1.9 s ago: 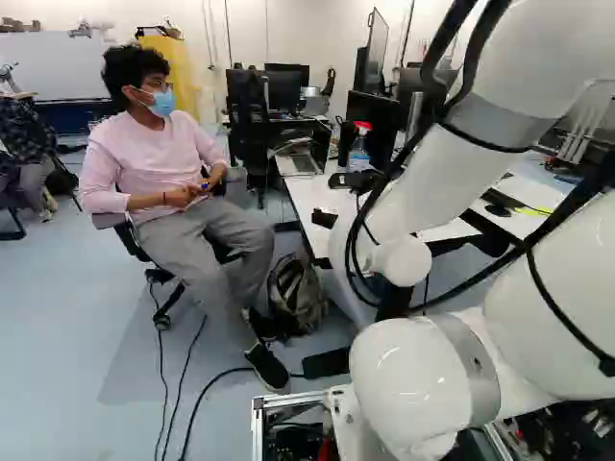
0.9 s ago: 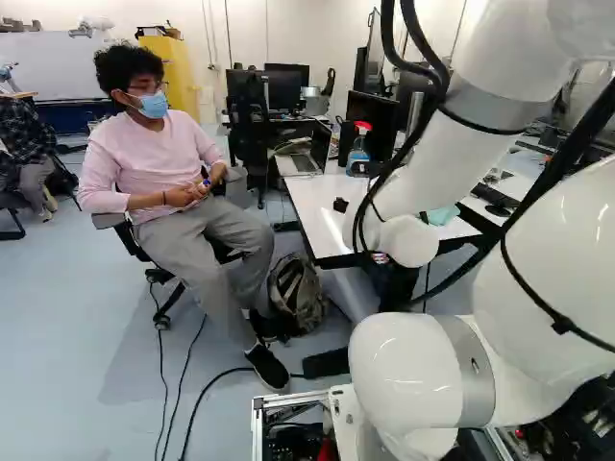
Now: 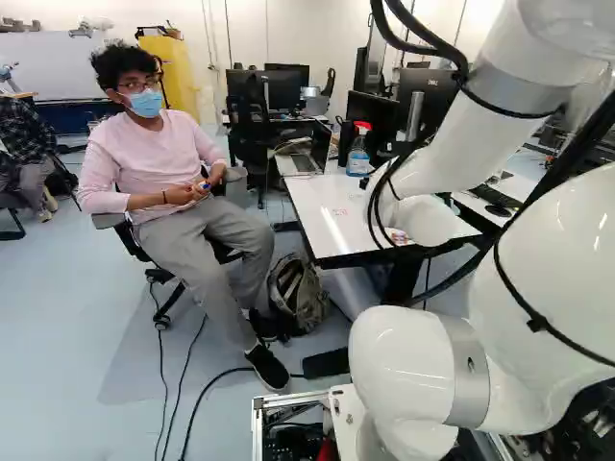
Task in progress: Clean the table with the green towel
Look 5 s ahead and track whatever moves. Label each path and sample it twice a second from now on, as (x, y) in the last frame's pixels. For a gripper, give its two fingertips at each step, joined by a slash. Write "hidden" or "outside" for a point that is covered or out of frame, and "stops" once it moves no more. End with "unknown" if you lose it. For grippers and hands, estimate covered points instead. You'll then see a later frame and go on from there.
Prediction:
robot's right gripper: (367, 179)/(411, 184) (381, 177)/(424, 183) (392, 176)/(434, 182) (398, 176)/(438, 182) (408, 180)/(449, 188) (411, 184)/(450, 192) (406, 188)/(444, 196) (404, 192)/(442, 200) (402, 197)/(439, 205) stops

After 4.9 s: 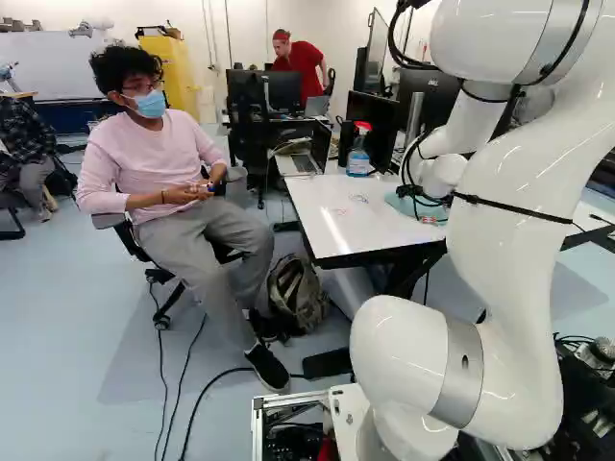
green towel: (423, 205) (423, 205) (424, 204) (423, 202) (422, 200) (414, 196) (406, 193) (397, 191) (388, 191) (381, 191) (381, 190)
robot's right gripper: (402, 197)/(439, 205) (409, 199)/(430, 204) (418, 202)/(420, 202) (420, 197)/(422, 197) (423, 189)/(425, 189) (419, 185)/(421, 185) (411, 183)/(413, 183) (397, 180)/(398, 180) (387, 181)/(389, 181) (381, 181)/(383, 181) (380, 180)/(381, 180)

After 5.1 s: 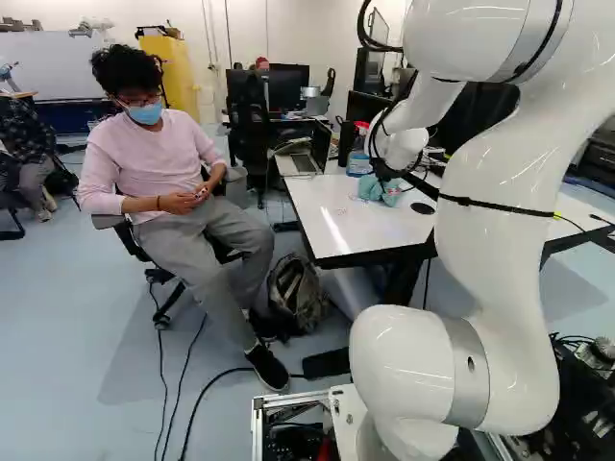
green towel: (381, 190) (377, 191) (377, 192) (378, 193) (379, 194) (378, 194) (368, 192) (357, 191) (354, 192) (361, 193) (369, 195)
robot's right gripper: (379, 180)/(381, 180) (377, 181)/(378, 181) (376, 186)/(377, 186) (375, 189)/(377, 189) (375, 195)/(377, 195) (375, 195)/(377, 195) (365, 192)/(366, 192) (352, 189)/(353, 189) (344, 192)/(346, 192) (354, 196)/(355, 196) (366, 196)/(368, 196)

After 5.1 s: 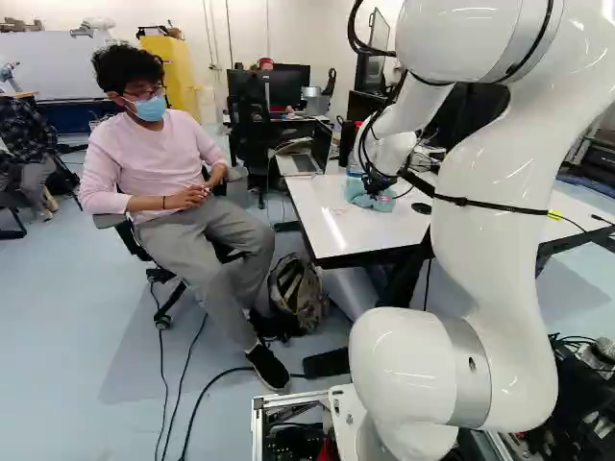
green towel: (370, 195) (368, 192) (357, 192) (349, 195) (353, 199) (363, 201) (371, 200) (372, 197) (373, 196) (376, 201) (380, 210)
robot's right gripper: (368, 195)/(369, 195) (366, 190)/(367, 190) (354, 190)/(356, 190) (347, 193)/(348, 193) (351, 199)/(352, 199) (362, 200)/(363, 200) (374, 199)/(375, 199) (373, 194)/(374, 194) (371, 190)/(373, 191) (375, 193)/(376, 193) (381, 198)/(383, 198)

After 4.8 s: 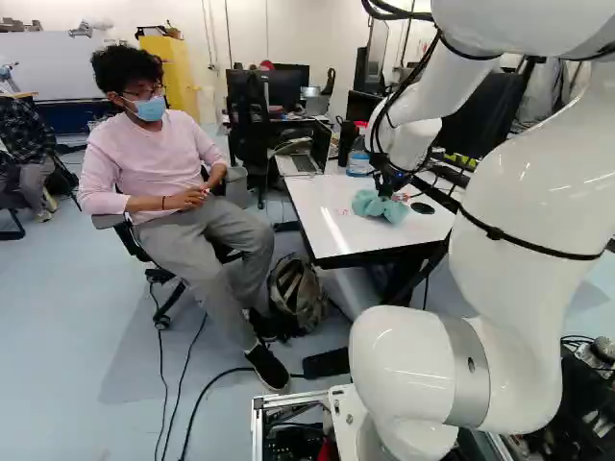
green towel: (380, 206) (381, 215) (381, 220) (380, 216) (371, 207) (361, 200) stops
robot's right gripper: (379, 196)/(381, 197) (381, 203)/(383, 204) (381, 212)/(382, 212) (380, 209)/(382, 210) (370, 197)/(372, 198) (359, 186)/(361, 187) (357, 189)/(359, 189) (355, 197)/(357, 197) (355, 198)/(356, 198) stops

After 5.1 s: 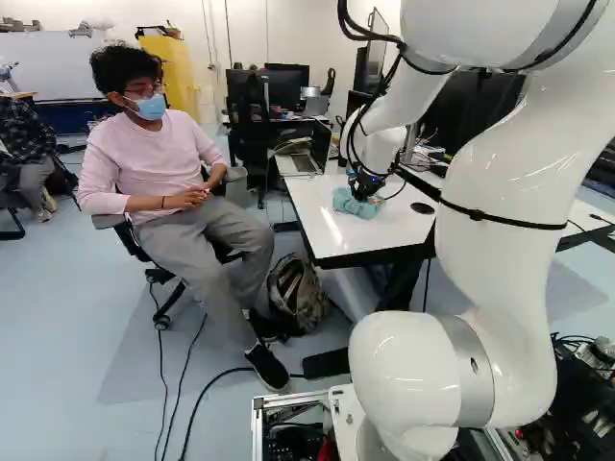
green towel: (358, 203) (354, 201) (345, 201) (333, 203) (335, 209) (346, 211) (348, 208) (350, 205) (353, 202) (345, 204) (336, 207)
robot's right gripper: (355, 203)/(357, 203) (353, 202)/(355, 202) (341, 199)/(342, 199) (330, 201)/(331, 201) (332, 208)/(334, 208) (344, 211)/(346, 211) (358, 210)/(359, 210) (360, 204)/(362, 204) (349, 200)/(350, 200) (335, 199)/(337, 199) (327, 203)/(329, 203)

